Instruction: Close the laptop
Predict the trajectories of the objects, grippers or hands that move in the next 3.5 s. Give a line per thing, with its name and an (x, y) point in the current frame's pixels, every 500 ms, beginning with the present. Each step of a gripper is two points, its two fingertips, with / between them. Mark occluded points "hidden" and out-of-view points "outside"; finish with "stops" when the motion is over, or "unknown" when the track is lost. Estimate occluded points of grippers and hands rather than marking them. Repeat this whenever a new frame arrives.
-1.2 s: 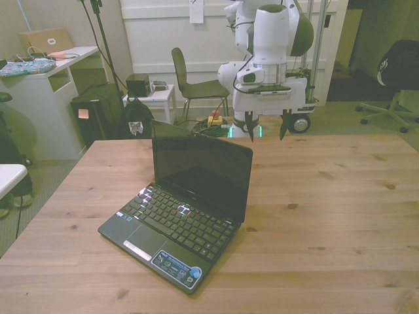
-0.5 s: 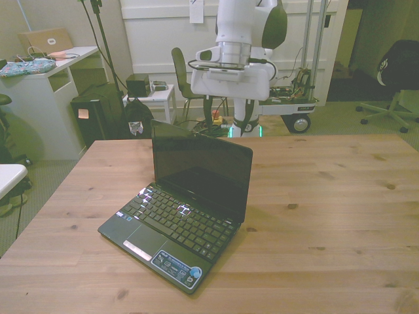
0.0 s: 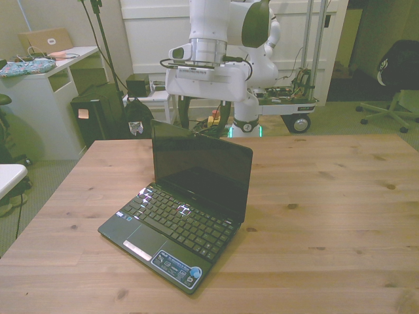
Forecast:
black laptop: (181, 207) (181, 207) (180, 207) (178, 210) (174, 219) (171, 228) (170, 234) (170, 238)
gripper: (188, 132)/(216, 137) (185, 128)/(214, 134) (178, 130)/(206, 136) (164, 131)/(179, 135) (141, 149)/(144, 150) (128, 172)/(128, 172) (130, 205)/(130, 205) (138, 215)/(138, 215)

